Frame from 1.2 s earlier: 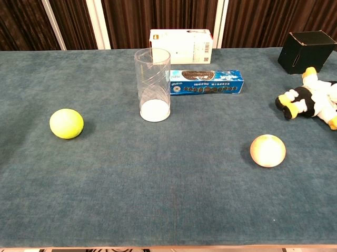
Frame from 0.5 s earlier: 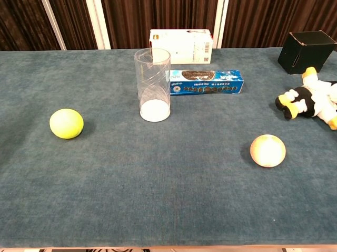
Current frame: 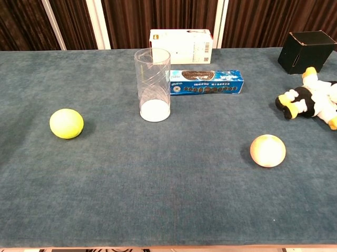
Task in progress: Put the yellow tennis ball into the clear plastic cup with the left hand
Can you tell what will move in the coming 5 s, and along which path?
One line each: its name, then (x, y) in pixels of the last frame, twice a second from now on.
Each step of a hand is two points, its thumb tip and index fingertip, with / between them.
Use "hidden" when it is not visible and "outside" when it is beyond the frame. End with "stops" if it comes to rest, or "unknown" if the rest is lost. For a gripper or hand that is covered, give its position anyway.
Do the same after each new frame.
yellow tennis ball: (66, 124) (66, 124) (66, 124) (66, 124) (66, 124) (66, 124) (68, 122) (68, 107) (81, 55) (128, 19) (152, 24)
left robot hand: outside outside (29, 126)/(49, 80) (47, 136)/(68, 91) (55, 141)/(74, 105) (62, 144)/(78, 112) (67, 140)/(79, 109) (67, 125)/(78, 94) (83, 77)/(92, 40) (129, 43)/(137, 4) (150, 45)/(156, 8)

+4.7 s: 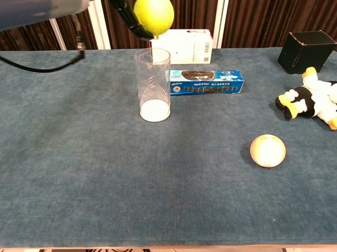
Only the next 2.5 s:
yellow tennis ball: (154, 14) (150, 30) (150, 70) (150, 103) stops
clear plastic cup: (154, 85) (154, 85) (150, 86) (147, 86) (149, 86) (150, 86)
left robot hand: (153, 37)/(160, 0) (149, 51)/(154, 13) (146, 54)/(152, 9) (145, 51)/(153, 0) outside outside

